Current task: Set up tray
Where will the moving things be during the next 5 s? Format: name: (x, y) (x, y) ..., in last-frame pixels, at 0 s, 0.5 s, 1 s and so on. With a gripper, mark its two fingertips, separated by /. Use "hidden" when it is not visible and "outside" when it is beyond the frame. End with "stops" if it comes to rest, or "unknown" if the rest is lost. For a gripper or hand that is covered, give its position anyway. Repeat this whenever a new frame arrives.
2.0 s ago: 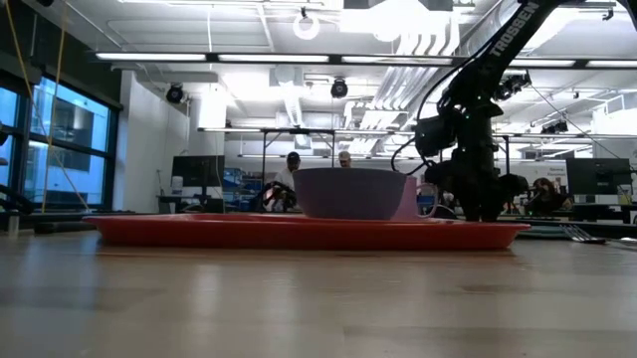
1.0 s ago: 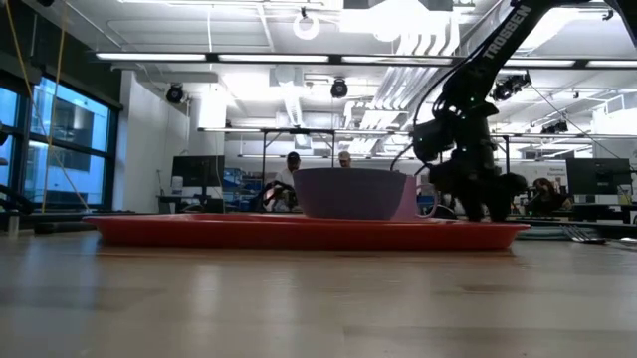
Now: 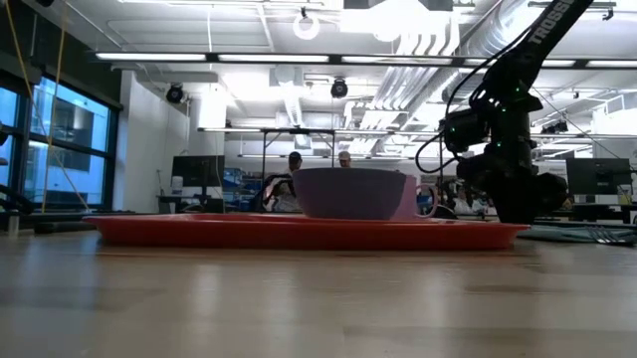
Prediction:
grey-green cloth napkin: (569, 233) (555, 230) (541, 227) (512, 197) (459, 126) (403, 70) (336, 34) (298, 24) (286, 22) (276, 43) (267, 64)
robot's right gripper: (509, 242)/(521, 244) (512, 245)/(518, 246) (498, 244)/(498, 244) (511, 200)/(511, 200) (466, 112)/(466, 112) (419, 45)/(419, 45) outside outside outside (264, 13)/(264, 13) (283, 37)/(283, 37)

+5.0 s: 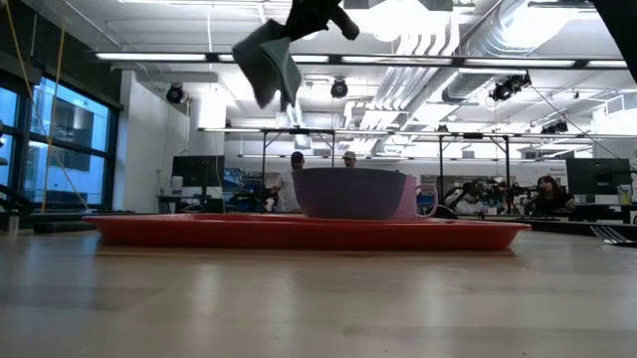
grey-green cloth napkin: (267, 64) (261, 57) (256, 50) (257, 51) (255, 51) (254, 49) (253, 48) (251, 47) (239, 48) (228, 49) (223, 47)
robot's left gripper: outside outside (244, 5)/(241, 8) (254, 16)/(251, 21) (256, 15)/(254, 27) (260, 33)/(259, 47) (264, 29)/(265, 38) (263, 32)/(263, 33) (252, 29)/(252, 30) (232, 27)/(231, 27) (229, 28)/(229, 28)
robot's right gripper: (283, 37)/(283, 37) (275, 23)/(275, 23) (271, 21)/(271, 21) (270, 20)/(270, 20) (269, 20)/(269, 20) (268, 18)/(268, 18) (266, 16)/(266, 16) (264, 12)/(264, 12) (260, 8)/(260, 8) outside outside

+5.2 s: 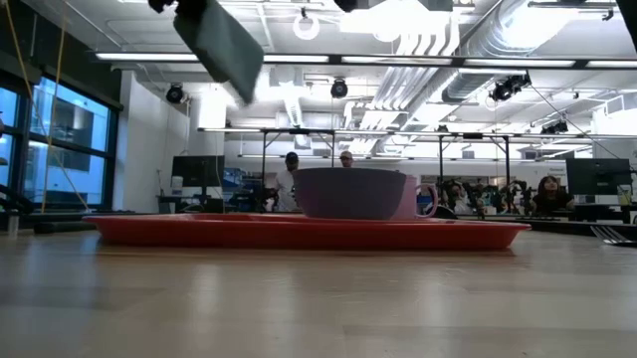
grey-green cloth napkin: (222, 46) (198, 24) (157, 35) (159, 96) (169, 155) (197, 173) (208, 164) (206, 157) (206, 188) (214, 191) (218, 195)
robot's left gripper: (228, 26)/(228, 26) (203, 1)/(203, 1) (181, 16)/(181, 16) (189, 73)/(188, 73) (201, 128)/(200, 128) (218, 156)/(218, 156) (237, 127)/(236, 127) (225, 138)/(224, 139) (225, 182)/(224, 183) (228, 182)/(222, 187) (243, 142)/(231, 160)
robot's right gripper: outside outside/(356, 6) outside (433, 2)/(431, 24) (435, 8)/(432, 30) stops

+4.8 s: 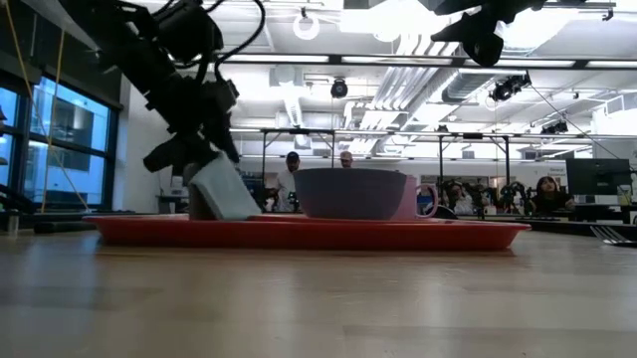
grey-green cloth napkin: (219, 191) (215, 204) (215, 204) (215, 204) (215, 204) (214, 205) (213, 205) (213, 205) (214, 206) (213, 205) (213, 193)
robot's left gripper: (240, 160)/(229, 174) (228, 117)/(222, 128) (181, 126)/(184, 113) (167, 148)/(175, 130) (169, 175)/(186, 154) (184, 196)/(202, 174) (177, 187)/(195, 163) (159, 201)/(179, 182) (172, 213)/(193, 193) (192, 208)/(200, 199) (225, 163)/(225, 163)
robot's right gripper: (433, 14)/(431, 34) (434, 13)/(432, 35) (435, 16)/(433, 37) (438, 23)/(436, 45) (442, 24)/(439, 47) stops

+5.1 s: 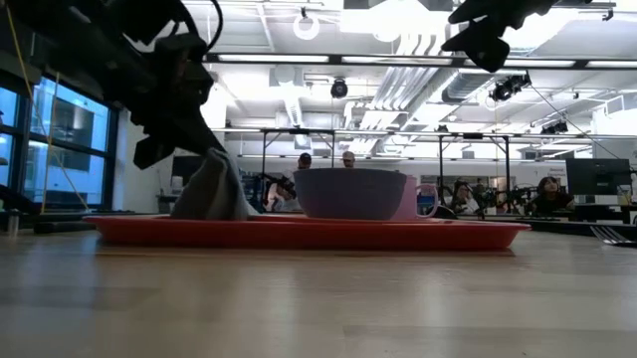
grey-green cloth napkin: (213, 190) (187, 195) (183, 201) (179, 205) (228, 181) (171, 209) (184, 213) (195, 216) stops
robot's left gripper: (221, 157)/(221, 157) (152, 165)/(153, 165) (146, 183)/(146, 183) (144, 195)/(144, 194) (228, 135)/(228, 135) (131, 204)/(131, 204) (137, 216)/(142, 212) (181, 191)/(185, 188) (187, 163)/(177, 169) (200, 156)/(200, 156) (203, 190)/(203, 190)
robot's right gripper: (446, 22)/(442, 44) (449, 21)/(444, 43) (446, 25)/(442, 46) (445, 27)/(442, 47) (445, 28)/(442, 47) (445, 28)/(442, 47) (444, 30)/(441, 49) (444, 30)/(441, 49) (445, 29)/(442, 49) (446, 32)/(443, 51) (444, 35)/(443, 53)

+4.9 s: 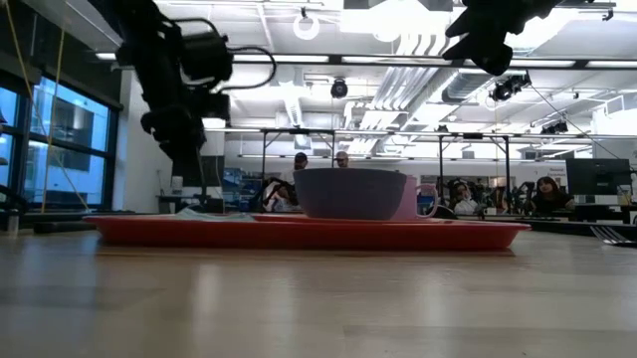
grey-green cloth napkin: (195, 216) (195, 216) (197, 216) (197, 216) (197, 216) (199, 217) (201, 217) (207, 217) stops
robot's left gripper: (199, 185)/(199, 185) (221, 207)/(221, 207) (228, 191)/(228, 191) (223, 196)/(223, 196) (226, 209)/(226, 209) (236, 221)/(236, 221) (242, 221)/(242, 221) (251, 223)/(251, 223) (240, 215)/(240, 215) (210, 144)/(210, 144) (133, 83)/(133, 83)

